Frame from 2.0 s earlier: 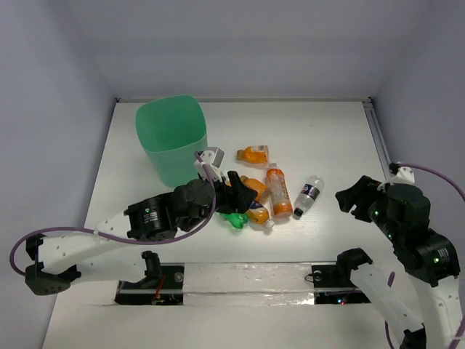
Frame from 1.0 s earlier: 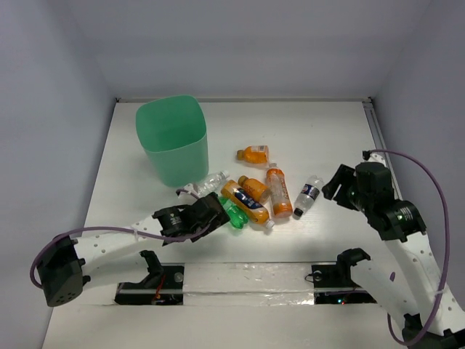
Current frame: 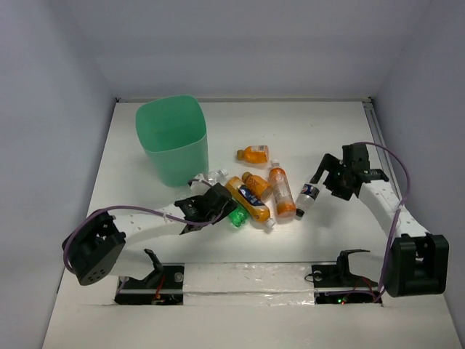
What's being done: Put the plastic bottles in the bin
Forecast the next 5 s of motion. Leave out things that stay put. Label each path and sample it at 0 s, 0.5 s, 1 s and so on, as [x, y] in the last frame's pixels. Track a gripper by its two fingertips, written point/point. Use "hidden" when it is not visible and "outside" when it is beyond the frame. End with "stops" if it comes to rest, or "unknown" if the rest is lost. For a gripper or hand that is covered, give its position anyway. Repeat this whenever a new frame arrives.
green plastic bottle: [231, 209] [227, 217] [201, 139] [177, 135] [187, 135] [184, 136] [182, 136] [182, 136] [182, 136] [182, 135] hidden
clear bottle with dark label and black cap: [308, 196] [308, 196] [311, 180] [310, 147] [223, 111] [179, 128] hidden hidden hidden hidden hidden
clear bottle with white cap: [201, 188] [203, 191] [203, 192] [202, 191] [202, 191] [202, 191] [202, 191] [202, 191] [204, 193] [209, 190] [208, 165]
left gripper: [225, 189]/[237, 206] [220, 198]/[233, 212] [189, 116]/[208, 133] [169, 77]/[188, 111] [151, 135]/[168, 147] [169, 168]/[186, 186] [206, 171]/[213, 198] [213, 171]/[218, 197] [212, 176]/[221, 197] [211, 179]/[222, 195] [202, 147]/[217, 169]
right gripper: [311, 182]/[326, 187] [304, 188]/[320, 197] [307, 170]/[320, 182] [305, 136]/[321, 150] [216, 96]/[238, 107] [187, 103]/[208, 114] [248, 142]/[263, 156] [271, 201]/[288, 213] [261, 209]/[281, 216] [249, 205]/[268, 205] [236, 195]/[252, 195]

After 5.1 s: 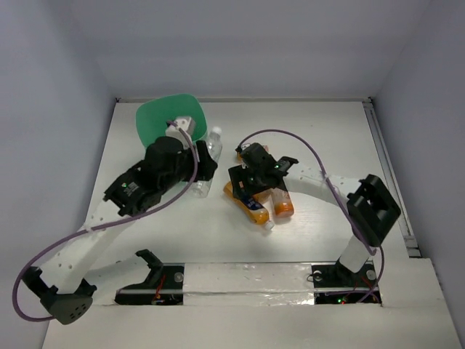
clear bottle with white cap: [208, 162] [163, 107] [173, 137] [163, 143] stops
orange bottle with blue label: [248, 204] [243, 211] [232, 200] [204, 131] [184, 111] [178, 129] [173, 136] stops
small orange juice bottle: [257, 188] [256, 189] [253, 190] [243, 195] [242, 194] [247, 192] [254, 188] [252, 188] [250, 190] [247, 185] [231, 147]
tall bottle with orange label: [280, 191] [284, 189] [278, 191] [277, 191] [279, 191] [278, 191] [279, 191] [278, 191] [278, 191] [284, 186] [284, 182]
left gripper: [201, 142]/[216, 166] [158, 85]/[176, 107] [163, 84]/[180, 116] [141, 86]/[168, 103] [140, 110]/[174, 123] [164, 141]/[194, 157] [218, 177]/[233, 201] [242, 171]/[255, 197] [249, 168]/[261, 188] [245, 173]/[258, 188] [229, 130]/[247, 158]
right gripper: [234, 194]/[250, 193] [222, 196]/[234, 210] [222, 190]/[235, 199] [194, 121]/[214, 136] [178, 89]/[195, 108] [178, 92]/[195, 106] [235, 111]/[246, 130] [275, 182]/[290, 189] [274, 189]/[289, 191] [273, 184]/[290, 186] [278, 182]/[293, 187]

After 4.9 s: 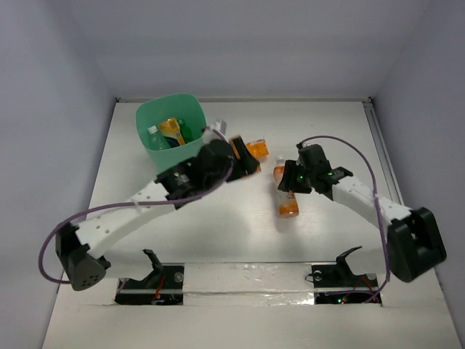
small orange juice bottle: [244, 156] [157, 103] [161, 145] [160, 146] [161, 146] [161, 146] [161, 146] [161, 146] [161, 146] [161, 146] hidden
tall bottle with orange label: [286, 188] [274, 143] [213, 83] [173, 101] [170, 136] stops
small orange juice bottle: [253, 151] [253, 153] [253, 152] [253, 153] [253, 153] [254, 153] [254, 153] [251, 162] [218, 196] [207, 215] [210, 220]
left gripper: [240, 137]/[258, 165] [163, 84]/[185, 116] [147, 76]/[176, 96] [135, 78]/[173, 91] [159, 75]/[192, 91] [254, 116]/[258, 134] [259, 145]/[276, 153] [254, 155]/[272, 166] [253, 158]/[262, 164] [246, 140]/[251, 151] [203, 128]/[225, 149]
right gripper: [279, 188]/[294, 192] [267, 144]/[283, 156] [206, 82]/[227, 97] [171, 95]/[188, 107] [202, 106]/[212, 120] [306, 169]/[315, 188] [311, 188]/[326, 207] [306, 190]/[323, 208] [304, 189]/[322, 207] [294, 195]/[307, 208] [231, 210]/[253, 210]

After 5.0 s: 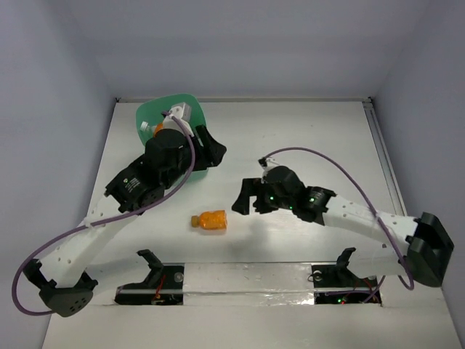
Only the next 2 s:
small orange juice bottle: [210, 220] [210, 220] [208, 225] [187, 173] [169, 127]
left gripper: [204, 127]/[225, 149] [191, 134]/[217, 153] [158, 129]/[198, 146] [148, 128]/[171, 134] [145, 132]/[155, 131]
right gripper: [233, 209]/[255, 210] [206, 221]/[222, 215] [194, 219]/[210, 231] [172, 173]/[193, 187] [159, 125]/[181, 135]

